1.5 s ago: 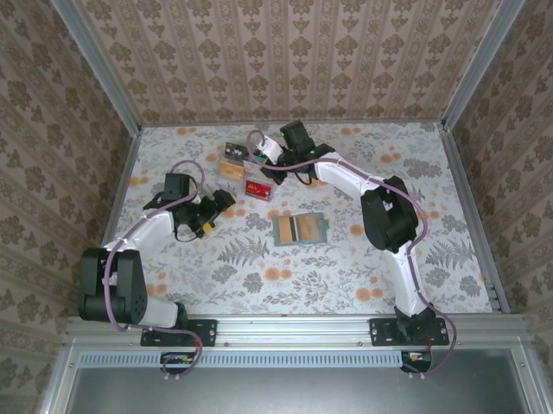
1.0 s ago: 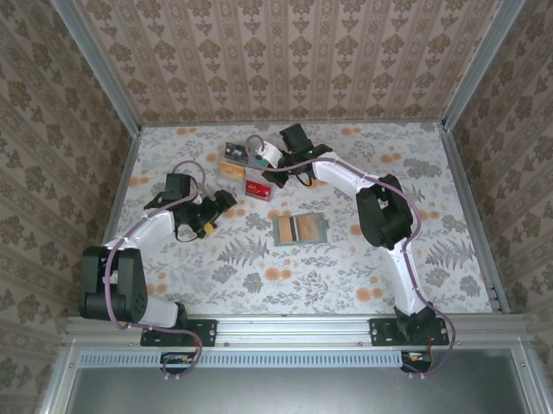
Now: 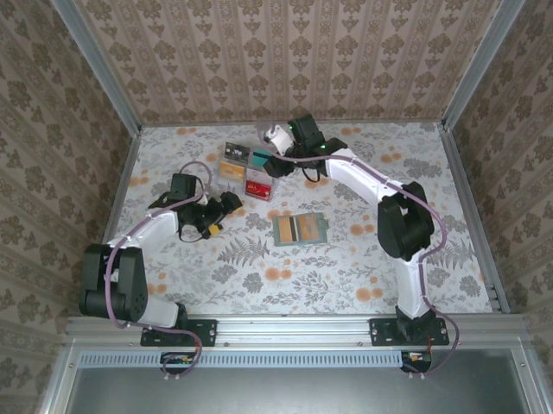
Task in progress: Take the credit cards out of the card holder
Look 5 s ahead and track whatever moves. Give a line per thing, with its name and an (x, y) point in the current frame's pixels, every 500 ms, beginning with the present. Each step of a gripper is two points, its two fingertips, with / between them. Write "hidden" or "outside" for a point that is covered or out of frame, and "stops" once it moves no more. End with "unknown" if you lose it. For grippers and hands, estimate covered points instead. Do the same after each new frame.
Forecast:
robot's left gripper: (222, 226)/(240, 208) (223, 224)/(243, 207) (242, 224)/(261, 212) (268, 224)/(278, 218) (276, 227)/(281, 225) stops
robot's right gripper: (266, 166)/(275, 158) (297, 206)/(312, 205) (292, 221)/(302, 224) (294, 225)/(299, 227) (295, 226)/(299, 227) (296, 226)/(299, 227) (296, 225)/(298, 227) (300, 225)/(301, 225) (299, 224)/(304, 227) (298, 226)/(301, 228) (307, 224)/(307, 224)

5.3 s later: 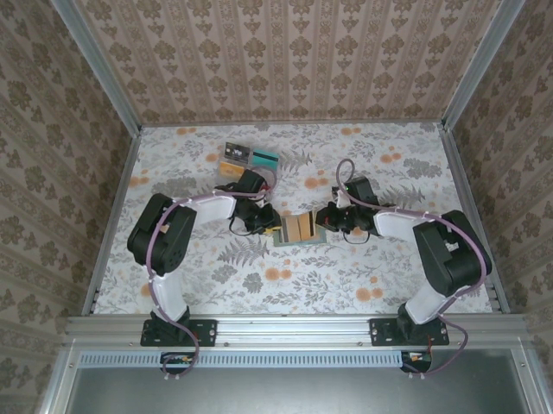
gold card with black stripe: (308, 225) (303, 211) (297, 196) (296, 192) (266, 190) (241, 179) (234, 173) (232, 173) (232, 170) stops
robot's left gripper: (274, 229)/(279, 227) (276, 217)/(288, 210) (287, 202)/(296, 192) (291, 188)/(291, 188) (265, 186)/(265, 186) (230, 176)/(230, 176) (224, 166)/(224, 166) (222, 166)/(222, 166) (224, 165)/(224, 165) (227, 168)/(229, 163) (230, 163)/(235, 154)
robot's right gripper: (315, 221)/(315, 221) (316, 210)/(316, 211) (307, 193)/(307, 193) (306, 191)/(306, 191) (309, 191)/(321, 201) (317, 197)/(336, 206) (321, 202)/(341, 209) stops

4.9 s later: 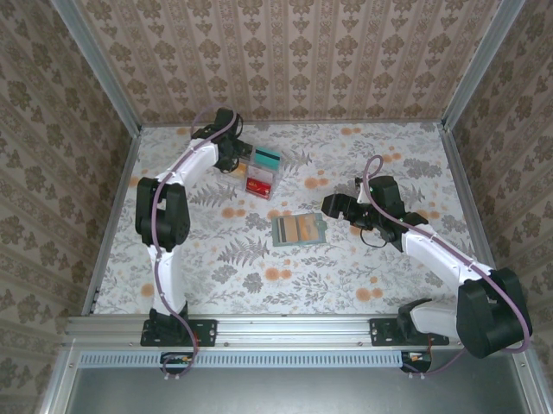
gold card with black stripe: (308, 228) (308, 228) (308, 228) (307, 228) (307, 228) (307, 228) (300, 228) (292, 228) stops
robot's left gripper: (230, 163)/(234, 155) (216, 175)/(232, 159) (211, 203)/(236, 189) (225, 204)/(247, 193) (260, 218)/(274, 211) (274, 224)/(281, 220) (275, 225)/(280, 223) (274, 226)/(280, 223) (264, 222)/(269, 220) (275, 220)/(277, 220) (276, 226)/(277, 226)
robot's right gripper: (323, 205)/(343, 213) (313, 209)/(336, 215) (299, 216)/(314, 218) (303, 225)/(317, 227) (305, 229)/(320, 231) (304, 231)/(319, 233) (299, 228)/(313, 230) (284, 222)/(297, 225) (282, 220)/(293, 224) (293, 222)/(302, 226) (294, 227)/(300, 229)

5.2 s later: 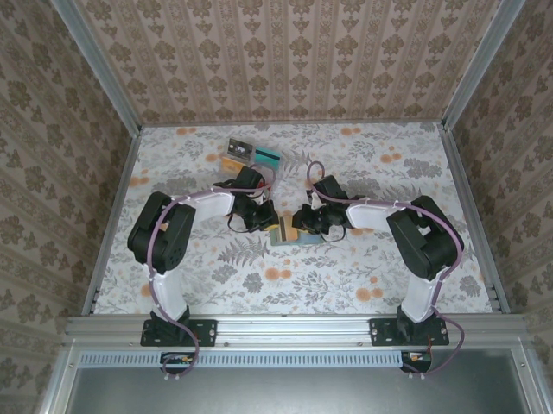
gold card with black stripe: (290, 228) (300, 222) (306, 214) (298, 197) (295, 195) (264, 192) (234, 189) (233, 174) (235, 169) stops
robot's left gripper: (276, 226)/(277, 226) (276, 227)/(277, 226) (274, 215)/(282, 210) (286, 204)/(292, 197) (291, 195)/(291, 195) (274, 197)/(275, 197) (232, 191)/(232, 191) (223, 168)/(223, 167) (228, 167)/(228, 167) stops
robot's right gripper: (293, 226)/(297, 228) (306, 224)/(306, 224) (310, 211)/(310, 211) (305, 195)/(306, 195) (305, 195)/(305, 196) (311, 195)/(324, 204) (311, 202)/(333, 209) (309, 202)/(334, 208) (309, 209)/(335, 214) (303, 210)/(328, 214) (303, 209)/(328, 213)

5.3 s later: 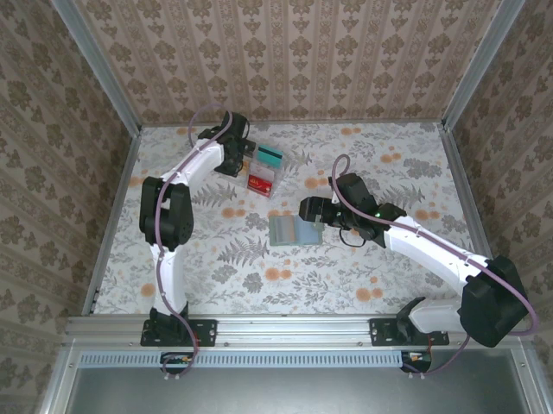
clear plastic card organizer: (254, 166) (255, 164) (256, 163) (256, 162) (257, 162) (257, 161) (257, 161) (257, 161) (257, 161) (254, 172) (249, 188)
teal card: (270, 155) (270, 155) (271, 154) (271, 154) (272, 154) (273, 154) (273, 154) (273, 154) (273, 154) (270, 167) (264, 186)
gold card with black stripe: (238, 165) (239, 163) (240, 160) (241, 159) (242, 157) (243, 155) (243, 154) (243, 154) (243, 154) (239, 165) (233, 181)
robot's left gripper: (232, 165)/(232, 164) (232, 165)/(232, 164) (234, 162)/(234, 162) (235, 157)/(235, 156) (236, 162)/(238, 159) (238, 159)/(244, 151) (230, 153)/(234, 148) (229, 172)/(235, 165) (230, 172)/(233, 169) (230, 176)/(232, 175) (218, 203)/(221, 201)

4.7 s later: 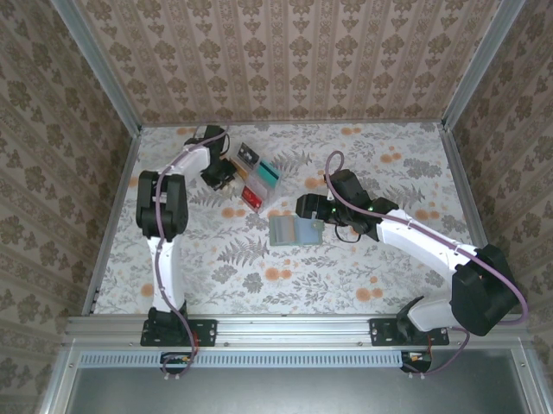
clear plastic card organizer: (252, 177) (246, 196) (246, 196) (246, 196) (244, 194) (241, 192) stops
teal card: (268, 173) (261, 194) (261, 194) (261, 194) (258, 191) (255, 187) stops
gold card with black stripe: (238, 170) (231, 189) (231, 189) (231, 189) (228, 188) (224, 186) (223, 185) (223, 185) (223, 185) hidden (223, 185)
robot's left gripper: (226, 185)/(228, 184) (215, 204)/(220, 200) (219, 197)/(225, 193) (218, 192)/(224, 187) (206, 190)/(216, 182) (201, 198)/(216, 186) (192, 200)/(216, 183) (197, 197)/(220, 181) (221, 208)/(241, 197) (261, 224)/(271, 219) (278, 228)/(281, 226)
robot's right gripper: (300, 207)/(325, 211) (298, 209)/(323, 213) (296, 211)/(320, 216) (281, 206)/(295, 209) (273, 206)/(284, 208) (270, 201)/(287, 202) (281, 233)/(301, 228) (288, 239)/(303, 235) (295, 236)/(304, 236) (297, 235)/(304, 235) (298, 232)/(305, 232)

